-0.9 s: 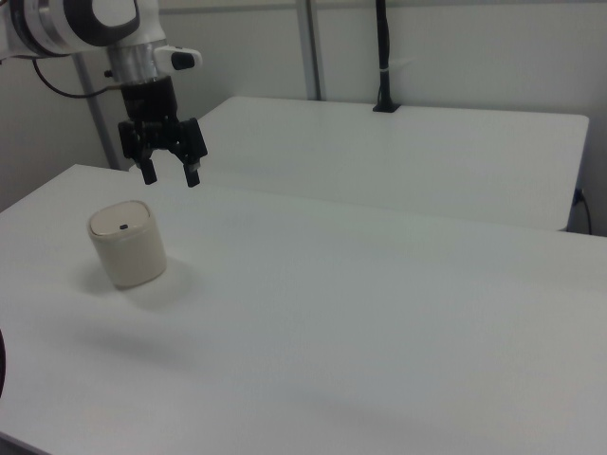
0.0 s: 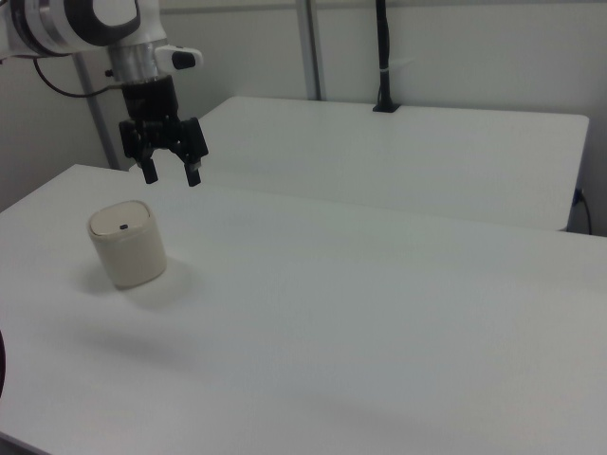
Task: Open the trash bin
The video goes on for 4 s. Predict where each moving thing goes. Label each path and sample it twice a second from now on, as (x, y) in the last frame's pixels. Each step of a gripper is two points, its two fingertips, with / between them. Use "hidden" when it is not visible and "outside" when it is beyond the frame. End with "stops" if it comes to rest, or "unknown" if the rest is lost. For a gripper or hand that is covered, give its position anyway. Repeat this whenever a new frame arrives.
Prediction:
cream trash bin lid: (120, 217) (120, 217) (120, 217) (120, 217) (120, 217) (115, 207) (111, 196) (107, 188) (107, 188)
gripper: (195, 185)/(156, 183) (193, 184)/(154, 182) (189, 195)/(166, 194) (172, 203)/(171, 203) (127, 209)/(127, 210) (120, 227)/(119, 227) (119, 218)/(119, 218) (124, 176)/(123, 177) (162, 170)/(129, 168)

